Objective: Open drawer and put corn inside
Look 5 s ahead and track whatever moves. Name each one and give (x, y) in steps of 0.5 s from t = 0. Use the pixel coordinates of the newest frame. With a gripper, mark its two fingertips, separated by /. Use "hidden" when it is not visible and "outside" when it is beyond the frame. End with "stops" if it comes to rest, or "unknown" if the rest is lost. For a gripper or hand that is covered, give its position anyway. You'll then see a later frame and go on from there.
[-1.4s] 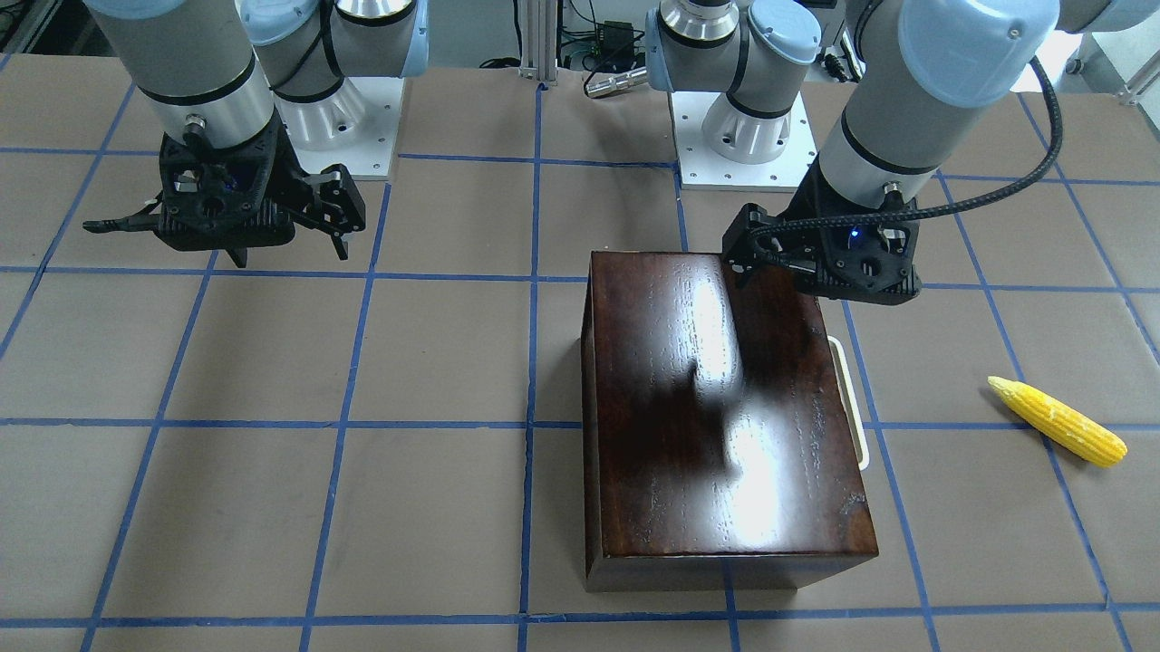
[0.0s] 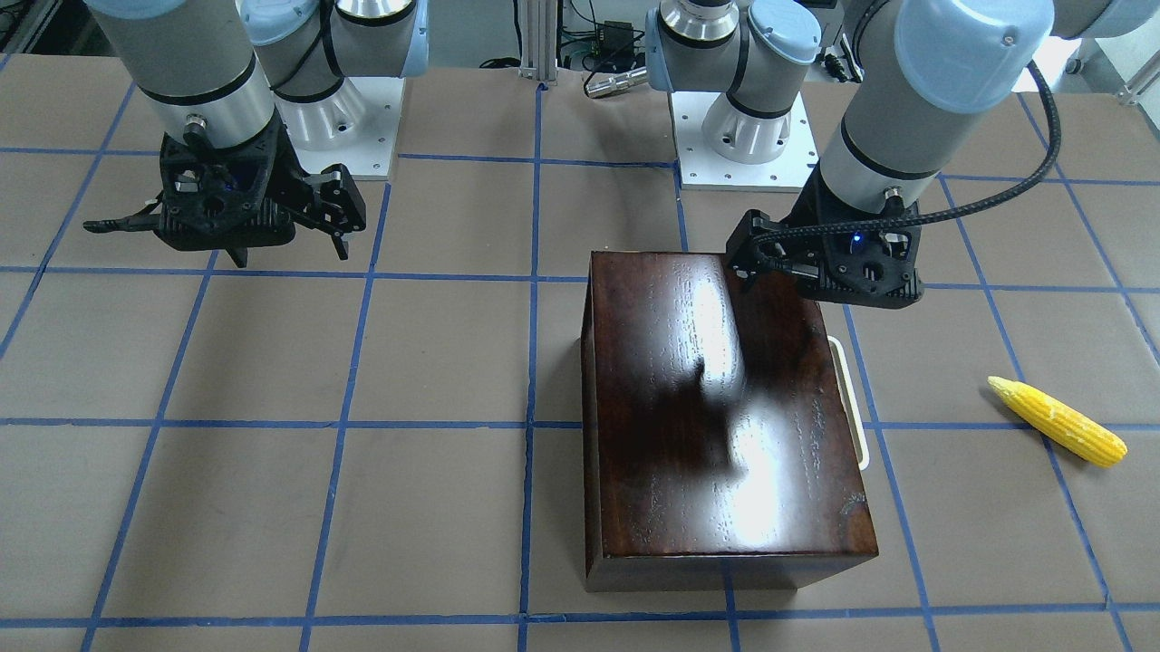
robot's left gripper: (828, 297)/(744, 288) (829, 298)/(744, 289) (828, 298)/(744, 290) (829, 299)/(745, 290) (841, 325)/(755, 317) (910, 328)/(824, 328) (975, 343)/(897, 346) (1009, 366)/(934, 362) (985, 402)/(917, 393) (944, 405)/(882, 396) (924, 408)/(866, 398)

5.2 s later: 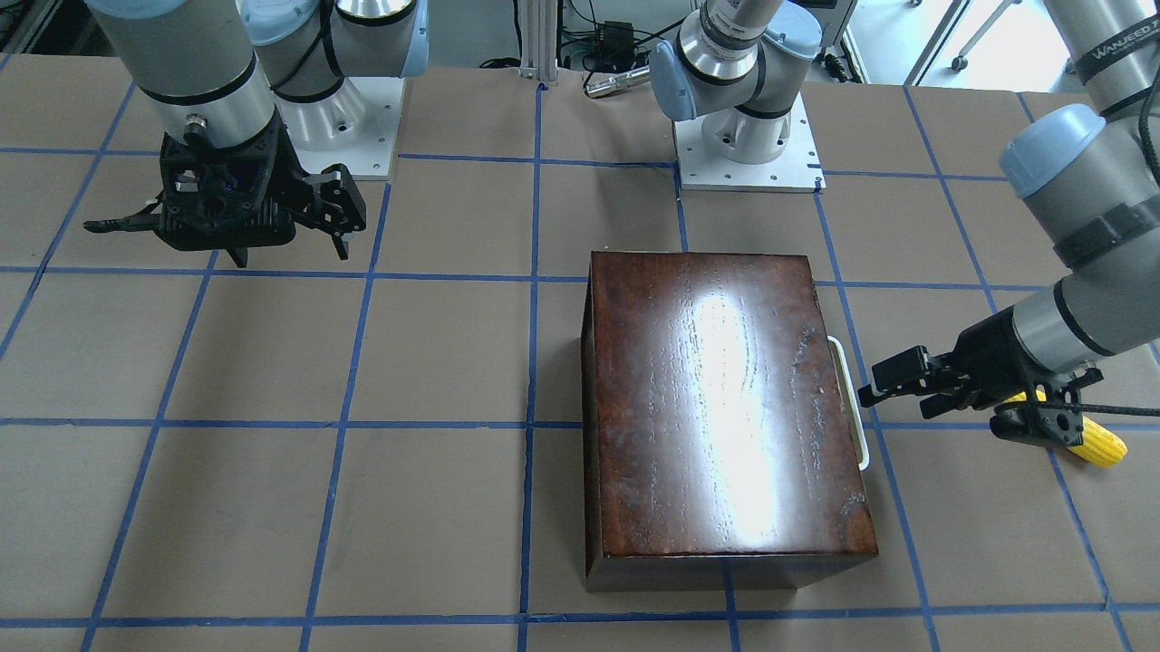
wooden drawer with white handle: (739, 415) (739, 415) (739, 415) (741, 415) (745, 415) (749, 415) (755, 415) (764, 415) (778, 415) (794, 415) (811, 415)
robot's left gripper: (917, 411)/(860, 401) (903, 422)/(848, 412) (895, 427)/(841, 417) (890, 431)/(838, 421) (901, 442)/(847, 431) (909, 445)/(854, 433) (914, 448)/(858, 433) (927, 453)/(869, 436) (949, 457)/(887, 440) (964, 459)/(903, 442) (983, 462)/(921, 444)

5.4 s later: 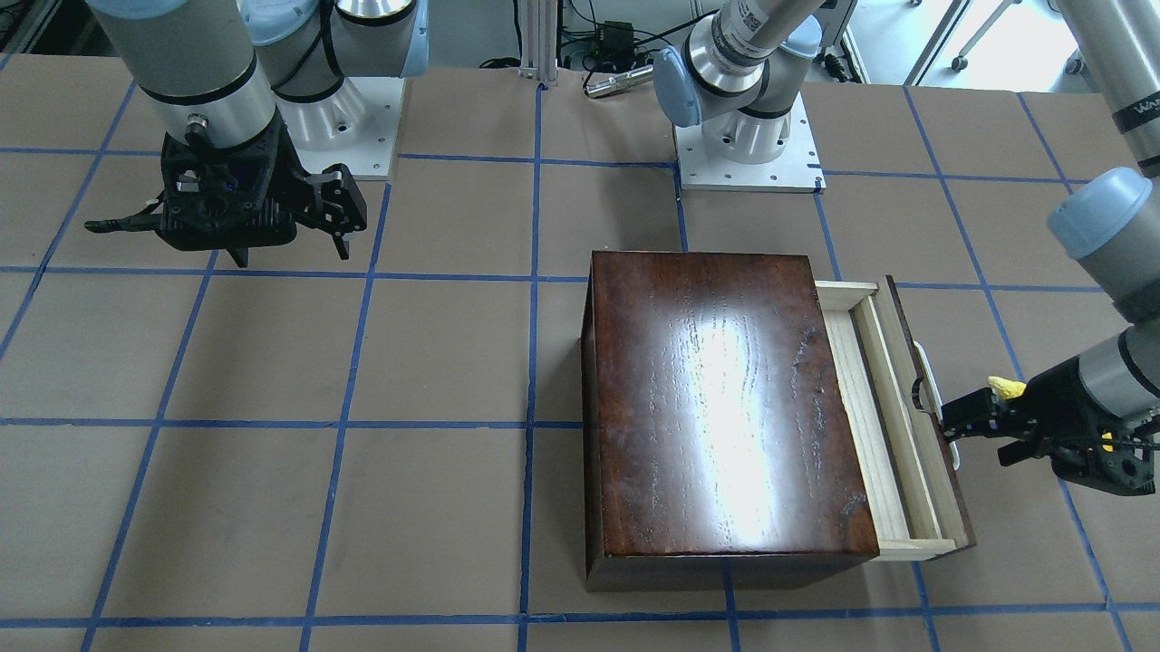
wooden drawer with white handle: (823, 415) (840, 415) (853, 415) stops
robot's left gripper: (996, 459)/(934, 442) (1014, 460)/(951, 443) (1030, 459)/(968, 441) (1041, 458)/(977, 439) (1070, 433)/(1005, 419) (1125, 409)/(1070, 411) (1116, 413)/(1072, 428) (1099, 413)/(1061, 435) (1095, 406)/(1061, 432) (1080, 413)/(1047, 439) (1066, 421)/(1043, 439)

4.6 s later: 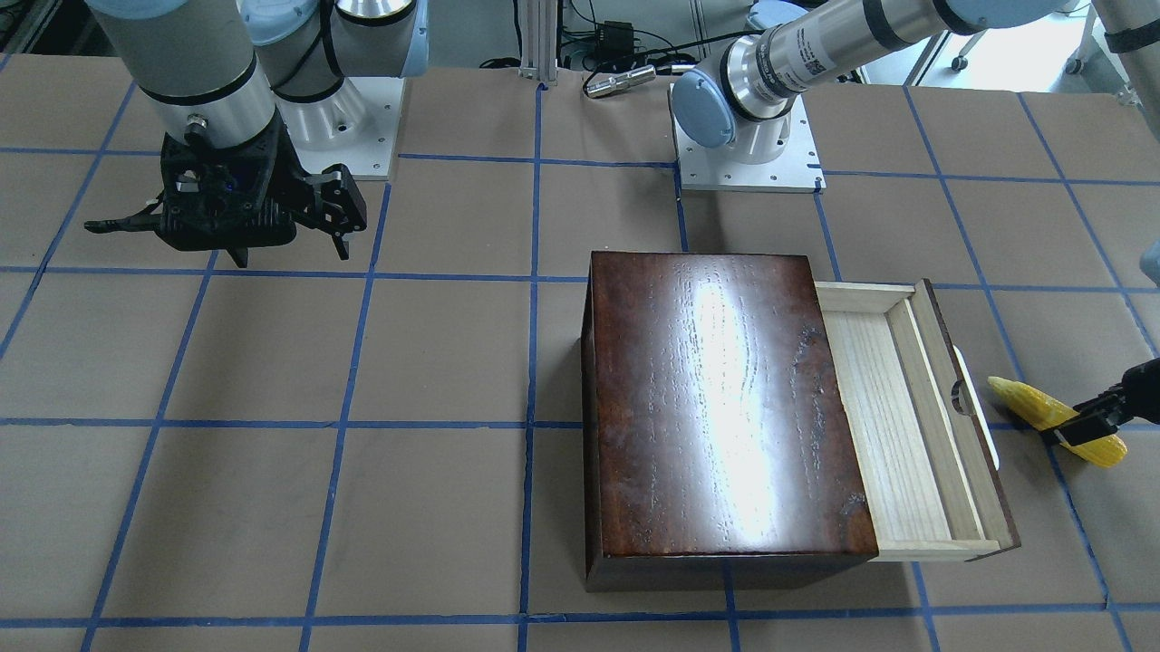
yellow corn cob: (1058, 420) (1075, 419) (1091, 419) (1082, 414) (1062, 408) (984, 408) (925, 413) (915, 422) (905, 430) (908, 434) (919, 436)
robot's left gripper: (1078, 414)/(1046, 439) (1062, 424)/(1046, 436) (1090, 423)/(1072, 434) (1137, 403)/(1116, 412) (1095, 400)/(1072, 402) (976, 421)/(951, 416) (919, 416)/(897, 410) (907, 435)/(886, 430) (898, 443)/(878, 439) (938, 440)/(867, 428) (959, 422)/(879, 410)

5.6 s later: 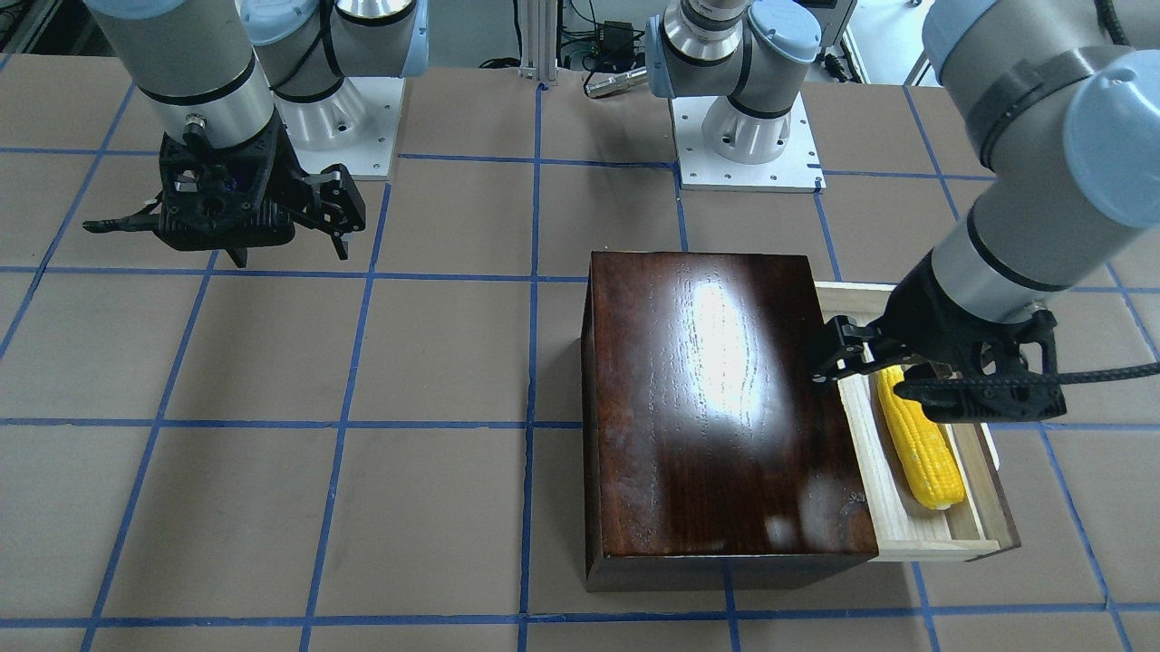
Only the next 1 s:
robot's left gripper: (904, 388)/(816, 389) (824, 358)/(734, 356) (791, 332)/(704, 328)

